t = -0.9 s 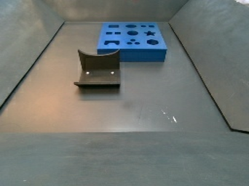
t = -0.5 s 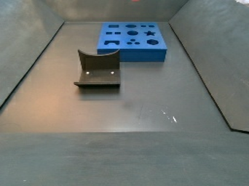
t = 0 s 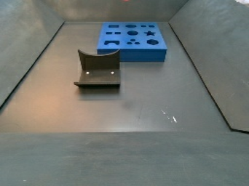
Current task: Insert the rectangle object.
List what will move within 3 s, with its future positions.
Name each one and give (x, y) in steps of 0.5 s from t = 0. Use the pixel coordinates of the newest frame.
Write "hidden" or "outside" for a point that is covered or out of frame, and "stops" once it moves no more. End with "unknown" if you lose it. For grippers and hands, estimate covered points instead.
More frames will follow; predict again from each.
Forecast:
red rectangular peg: (126, 0) (123, 1) (122, 2) (121, 4) (119, 7) (116, 12) (114, 13)

